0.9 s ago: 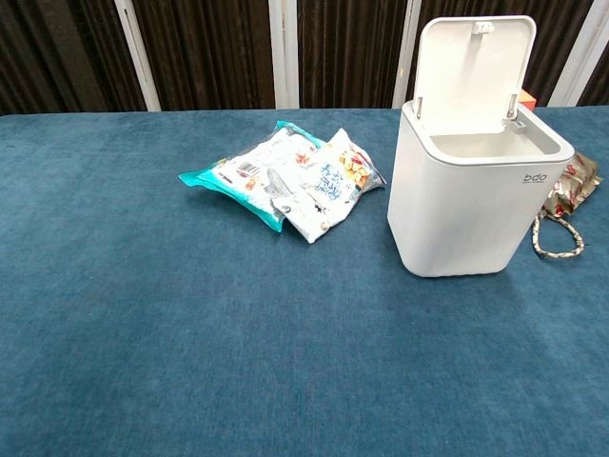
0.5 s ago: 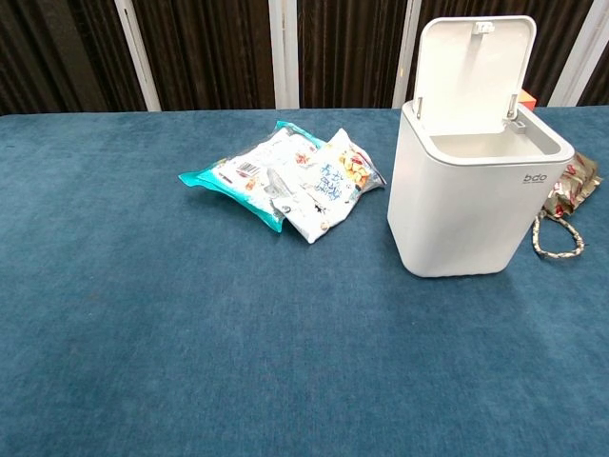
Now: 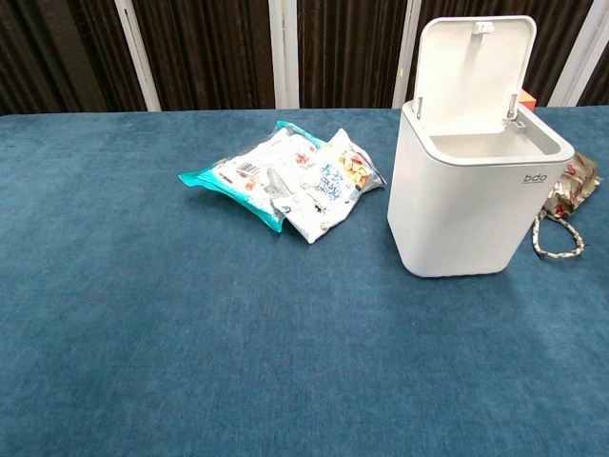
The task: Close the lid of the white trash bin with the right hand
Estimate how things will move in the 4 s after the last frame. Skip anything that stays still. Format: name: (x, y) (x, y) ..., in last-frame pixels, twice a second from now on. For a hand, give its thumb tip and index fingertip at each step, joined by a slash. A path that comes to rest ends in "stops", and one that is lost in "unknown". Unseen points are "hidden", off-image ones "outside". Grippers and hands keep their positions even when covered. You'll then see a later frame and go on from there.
white trash bin lid: (473, 75) (473, 75) (473, 75) (477, 75) (483, 86) (487, 106) (486, 125) (485, 130) (484, 130)
right robot hand: outside outside (568, 12)/(544, 0) (558, 24)/(523, 18) (560, 46)/(514, 49) (568, 82)/(515, 93) (566, 122)/(510, 131) (557, 143)/(502, 146) (565, 130)/(506, 117)

